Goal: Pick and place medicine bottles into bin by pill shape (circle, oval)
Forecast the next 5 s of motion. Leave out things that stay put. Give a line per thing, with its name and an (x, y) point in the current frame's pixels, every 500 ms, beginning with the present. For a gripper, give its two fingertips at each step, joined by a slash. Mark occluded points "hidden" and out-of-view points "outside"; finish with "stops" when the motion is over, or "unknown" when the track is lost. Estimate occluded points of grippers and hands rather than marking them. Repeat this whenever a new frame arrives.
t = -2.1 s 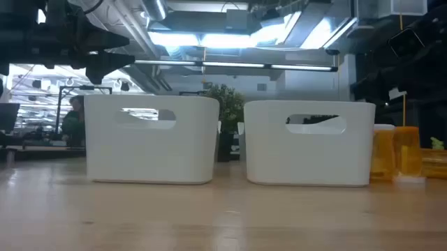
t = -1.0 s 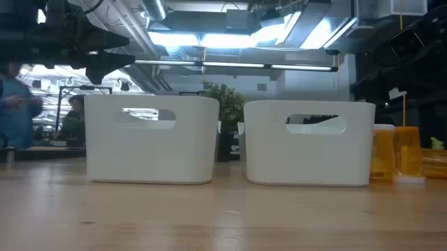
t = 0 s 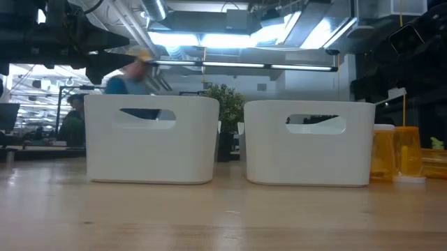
robot's left gripper: (133, 58)/(128, 43) (133, 58)/(128, 43) (133, 58)/(128, 43) (133, 58)/(128, 43) (133, 58)/(128, 43) (133, 58)/(128, 43) (133, 59)/(130, 44) (132, 64)/(133, 50) (133, 63)/(131, 47) (133, 67)/(131, 52) (133, 67)/(131, 52)
robot's right gripper: (374, 52)/(346, 67) (372, 46)/(346, 67) (373, 52)/(348, 74) (373, 52)/(348, 74) (380, 65)/(355, 89) (375, 49)/(349, 76) (388, 43)/(356, 72) (357, 37)/(337, 60) (351, 44)/(342, 60) (403, 85)/(391, 99) (391, 93)/(388, 104)

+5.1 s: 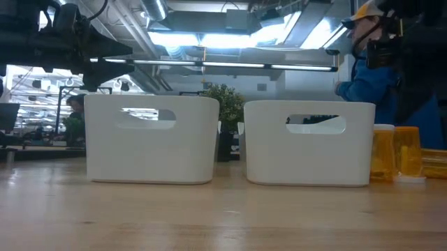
amber pill bottle with white cap: (439, 164) (439, 164) (439, 164) (439, 164) (439, 164) (439, 164) (440, 163) (417, 144) (357, 98) (304, 78) (283, 72)
robot's right gripper: (393, 95)/(389, 105) (400, 103)/(400, 109) (409, 120)/(403, 123) (400, 124)/(384, 125) (420, 120)/(394, 125) (417, 128)/(406, 128) (421, 146)/(420, 145) (431, 149)/(426, 149) (365, 105)/(364, 106) (279, 34)/(280, 43) (254, 61)/(256, 66)

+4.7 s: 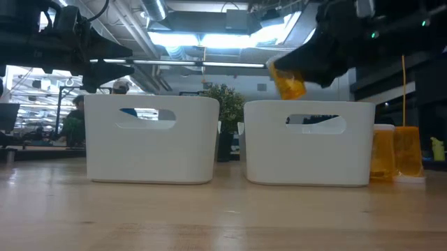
amber pill bottle with white cap: (286, 77) (281, 68) hidden hidden hidden hidden hidden hidden hidden hidden hidden
wide amber pill bottle with white cap: (407, 155) (407, 155) (407, 155) (407, 155) (407, 155) (393, 154) (392, 154) (393, 154) (398, 155) (403, 155) (405, 155)
robot's right gripper: (268, 50)/(270, 58) (263, 39)/(268, 43) (325, 88)/(336, 92) (334, 101)/(346, 102) (332, 119)/(345, 120) (329, 127)/(343, 127) (325, 129)/(340, 126) (321, 129)/(344, 126) (318, 117)/(341, 114) (309, 69)/(331, 67) (316, 17)/(336, 14)

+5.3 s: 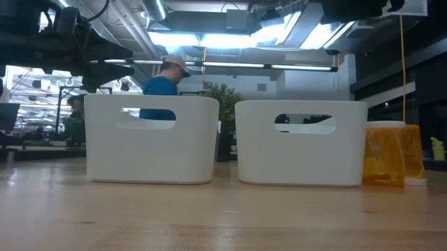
robot's right gripper: (317, 3)/(337, 1) (285, 17)/(297, 21) (322, 67)/(334, 73) (342, 92)/(355, 94) (342, 108)/(357, 104) (341, 123)/(354, 119) (330, 133)/(344, 128) (320, 131)/(333, 127) (324, 130)/(332, 126) (301, 88)/(308, 87) (290, 42)/(291, 51)

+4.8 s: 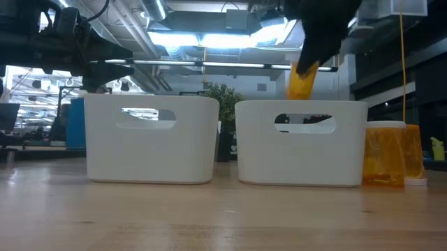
amber pill bottle with white cap: (302, 79) (293, 81) (280, 131) (279, 138) hidden hidden hidden hidden hidden hidden hidden
robot's right gripper: (293, 58)/(296, 63) (284, 59)/(286, 66) (262, 113)/(265, 113) (259, 117)/(263, 117) (254, 106)/(259, 108) (324, 46)/(320, 53) outside/(392, 7) outside (398, 15)/(375, 28) (433, 14)/(396, 32) (433, 69)/(394, 71)

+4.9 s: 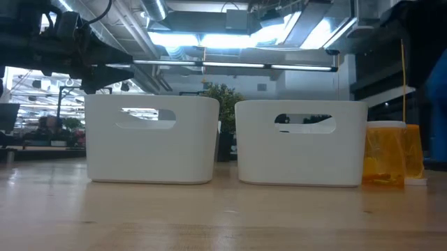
wide amber pill bottle with white cap: (383, 153) (383, 153) (383, 153) (383, 153) (386, 153) (399, 130) (346, 65) (310, 87) (303, 137) (300, 150) (297, 152)
wide amber pill bottle with white cap: (405, 155) (405, 155) (405, 155) (405, 155) (408, 155) (422, 155) stops
robot's right gripper: outside/(405, 68) (385, 83)/(358, 78) (385, 105)/(355, 100) (378, 119)/(347, 117) (378, 121)/(355, 118) (394, 97)/(372, 96) (350, 6)/(326, 18) (309, 63)/(295, 63) (299, 117)/(291, 114) (293, 118)/(287, 115) (287, 115)/(282, 114)

